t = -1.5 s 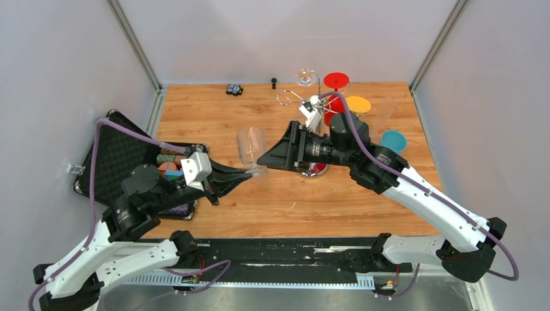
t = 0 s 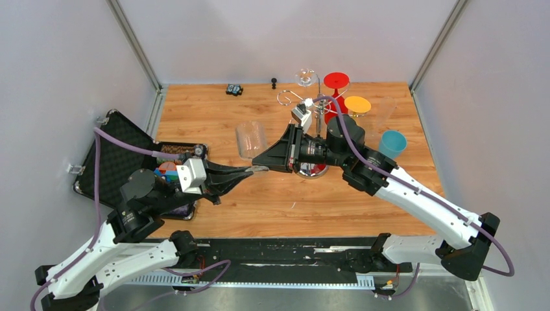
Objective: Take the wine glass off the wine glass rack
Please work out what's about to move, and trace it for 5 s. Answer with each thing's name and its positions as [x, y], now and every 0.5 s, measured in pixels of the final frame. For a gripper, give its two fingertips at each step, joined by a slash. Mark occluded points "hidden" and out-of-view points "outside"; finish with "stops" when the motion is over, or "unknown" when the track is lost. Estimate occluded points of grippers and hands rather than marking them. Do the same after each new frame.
clear wine glass: [252, 144] [262, 145] [273, 146] [286, 150] [294, 157] [292, 164] [288, 169] [282, 173] [274, 172] [269, 171] [268, 171]
robot's left gripper: [254, 170]/[254, 170] [258, 173]/[258, 173] [258, 167]/[263, 184] [256, 156]/[266, 186] [256, 151]/[269, 178] [256, 143]/[271, 164] [254, 149]/[273, 164] [253, 154]/[273, 167] [255, 161]/[267, 168] [257, 167]/[261, 169] [258, 166]/[258, 166]
robot's right gripper: [253, 162]/[253, 163] [257, 165]/[258, 166] [267, 168]/[268, 169] [287, 168]/[287, 167] [295, 176]/[295, 175] [296, 184]/[297, 181] [296, 181]/[297, 178] [288, 180]/[289, 178] [282, 177]/[283, 175] stops

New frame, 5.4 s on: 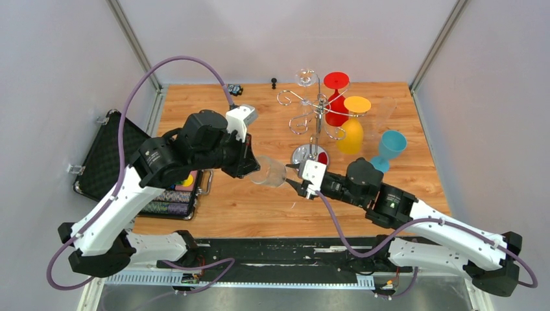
clear wine glass: [267, 172] [256, 164] [246, 156] [239, 149] [237, 144] [236, 143] [236, 143] [236, 143] [236, 143] hidden [236, 143]
robot's left gripper: [259, 167]/[259, 167] [252, 169]/[252, 169] [236, 154]/[236, 154] [228, 146]/[228, 146] [228, 141]/[228, 141] [226, 139]/[226, 139] [226, 140]/[227, 140] [220, 137]/[232, 136] [220, 123]/[237, 123] [238, 135]/[255, 139] [236, 153]/[253, 160]
robot's right gripper: [283, 177]/[286, 165] [301, 168]/[314, 151] [306, 169]/[320, 156] [317, 172]/[329, 161] [325, 174]/[337, 163] [325, 177]/[338, 165] [324, 177]/[338, 164] [320, 177]/[335, 164] [321, 171]/[338, 157] [315, 148]/[340, 137] [337, 109]/[365, 109]

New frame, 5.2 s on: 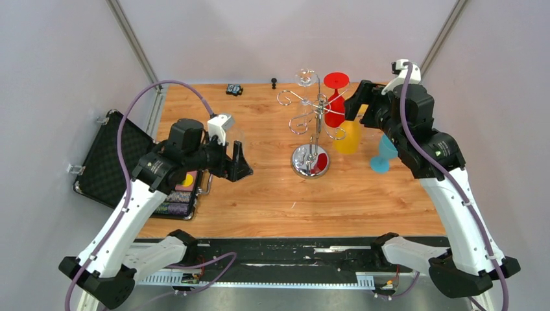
yellow wine glass: [352, 127] [352, 127] [351, 127] [350, 127] [356, 124] [358, 121] [361, 120] [365, 122] [359, 123] [351, 120] [351, 116]
robot's left gripper: [234, 163]/[252, 171] [235, 172]/[252, 183] [236, 175]/[251, 187] [234, 176]/[249, 189] [232, 178]/[248, 191] stops
robot's right gripper: [347, 102]/[373, 106] [367, 97]/[388, 109] [360, 100]/[372, 111] [363, 98]/[368, 104] [362, 99]/[365, 102] [362, 99]/[363, 100] [365, 98]/[365, 99] [374, 102]/[374, 103] [369, 106]/[370, 107] [361, 102]/[361, 103] [362, 95]/[362, 96]

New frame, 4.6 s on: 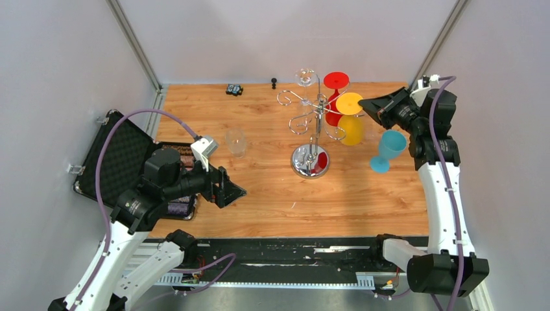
yellow wine glass: [350, 119] [351, 115] [358, 112] [376, 109] [384, 101] [372, 96] [358, 93] [330, 95] [295, 102] [264, 115] [239, 118]
robot's left gripper: [230, 178]/[246, 191] [229, 178]/[245, 191] [228, 178]/[244, 190] [227, 177]/[243, 190] [224, 174]/[240, 187] [219, 167]/[234, 182] [225, 161]/[238, 172] [229, 156]/[240, 164] [229, 152]/[240, 157] [231, 146]/[239, 149] [237, 146]/[245, 148]
robot's right gripper: [361, 101]/[361, 102] [362, 95]/[363, 96] [369, 92]/[369, 93] [385, 94]/[386, 94] [393, 90]/[393, 91] [386, 91]/[387, 91] [371, 102]/[371, 101] [337, 112]/[338, 110] [307, 130]/[307, 128] [277, 155]/[278, 153] [249, 163]/[249, 161]

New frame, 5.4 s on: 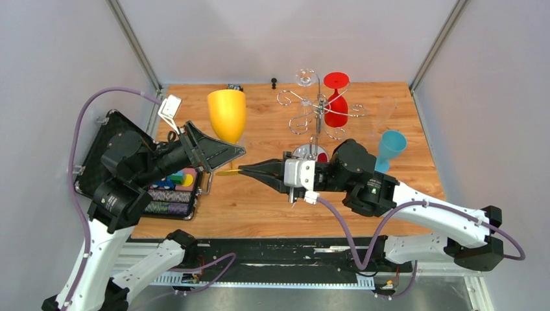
yellow wine glass: [228, 123] [227, 117] [230, 119] [241, 134] [246, 154] [251, 175] [250, 178] [250, 183] [252, 190] [262, 199] [298, 205]
robot's left gripper: [239, 147]/[245, 147] [240, 148]/[242, 148] [242, 150]/[242, 150] [247, 163]/[247, 163] [247, 186]/[247, 186] [243, 200]/[243, 200] [242, 204]/[242, 204] [242, 205]/[242, 205] [242, 206]/[242, 209] [240, 195]/[244, 213] [238, 192]/[244, 210]
robot's right gripper: [238, 171]/[238, 169] [234, 168]/[234, 166] [234, 173]/[236, 159] [265, 169]/[273, 143] [267, 164]/[277, 137] [272, 171]/[275, 146] [272, 189]/[269, 169] [265, 187]/[263, 178] [263, 186]/[263, 185] [273, 199]/[272, 198] [304, 208]/[304, 207]

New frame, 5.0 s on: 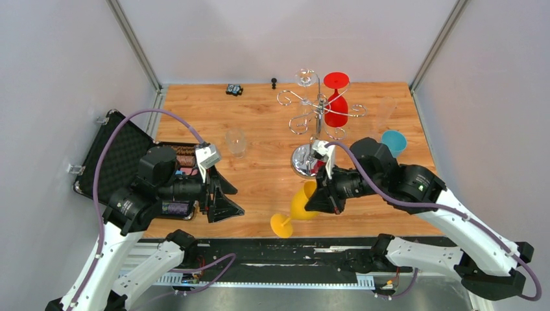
yellow wine glass: [301, 205] [340, 194] [378, 181] [399, 173] [409, 174] [410, 176] stops
robot's right gripper: [305, 207]/[306, 206] [337, 190]/[338, 189] [368, 172]/[370, 172] [392, 159]/[394, 160] [406, 160]/[407, 160] [406, 161]/[407, 162] [405, 164]/[406, 165] [404, 163]/[408, 165] [414, 135]/[428, 143] [399, 114]/[414, 120] [363, 107]/[378, 106]

